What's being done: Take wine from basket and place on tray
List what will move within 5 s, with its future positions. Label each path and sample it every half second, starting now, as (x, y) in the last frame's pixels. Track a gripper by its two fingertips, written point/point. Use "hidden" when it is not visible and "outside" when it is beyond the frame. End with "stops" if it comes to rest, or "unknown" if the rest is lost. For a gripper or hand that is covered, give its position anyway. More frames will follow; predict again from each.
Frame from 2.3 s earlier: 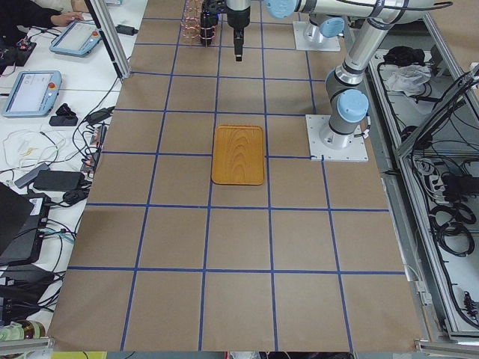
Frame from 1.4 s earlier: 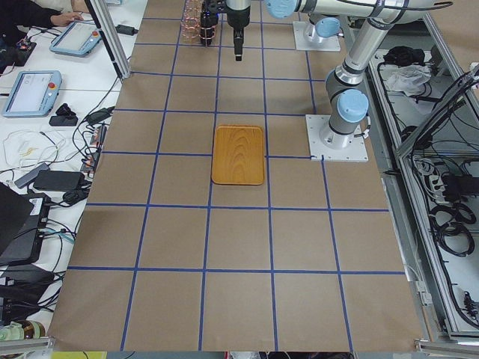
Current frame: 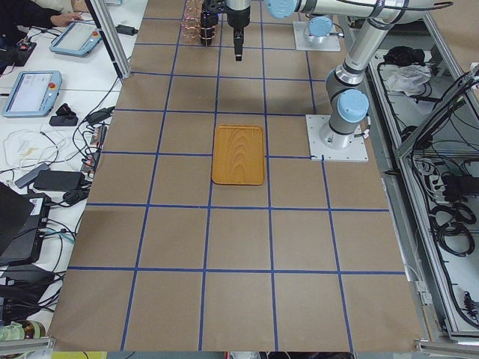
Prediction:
dark wine bottle: (208, 20) (208, 20) (208, 20) (208, 20) (208, 20) (209, 15) (209, 6) (221, 24) (236, 51) (236, 62) (237, 73)
robot's left gripper: (239, 61)/(239, 46) (239, 61)/(239, 46) (239, 61)/(239, 46) (239, 62)/(239, 47) (239, 63)/(239, 47) (239, 63)/(239, 48) (239, 63)/(239, 48) (238, 64)/(239, 48) (236, 73)/(238, 57) (234, 78)/(239, 62) (235, 78)/(237, 62)
robot's right gripper: outside outside outside outside outside outside outside (246, 9)/(247, 6) (242, 38)/(244, 34) (241, 53)/(243, 49) (242, 59)/(244, 55)

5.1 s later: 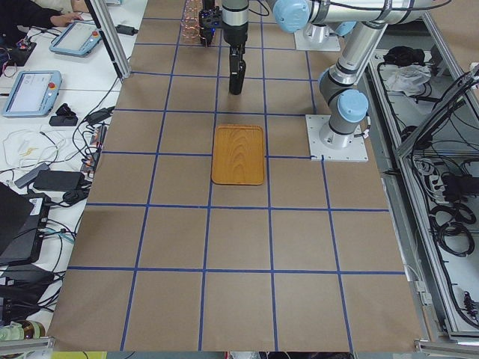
robot's left gripper: (235, 79)/(237, 63) (236, 79)/(235, 63) (236, 81)/(236, 65) (231, 67)/(233, 52) (230, 49)/(237, 37) (231, 48)/(239, 36) (230, 55)/(239, 43) (229, 59)/(238, 48) (230, 61)/(238, 51) stops
robot's right gripper: (242, 59)/(244, 55) (233, 50)/(238, 41) (220, 8)/outside outside outside outside outside stops

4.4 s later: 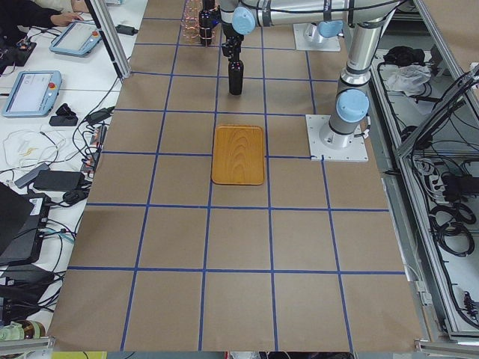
dark wine bottle: (236, 74) (235, 74) (235, 74) (233, 76) (225, 87) (218, 99) (227, 123) (234, 136) (236, 138) stops
robot's left gripper: (231, 62)/(239, 53) (232, 62)/(238, 55) (233, 61)/(237, 56) (232, 59)/(235, 55) (223, 61)/(226, 57) (215, 84)/(218, 79) (224, 114)/(227, 108) (230, 126)/(232, 119) (230, 128)/(233, 122) (229, 129)/(233, 114) (226, 110)/(228, 92)

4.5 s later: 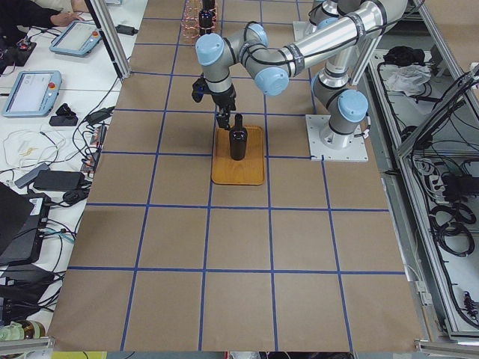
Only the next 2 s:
robot's left gripper: (229, 129)/(233, 113) (226, 108)/(227, 91) (225, 78)/(228, 62) (229, 65)/(233, 49) (234, 65)/(238, 49)

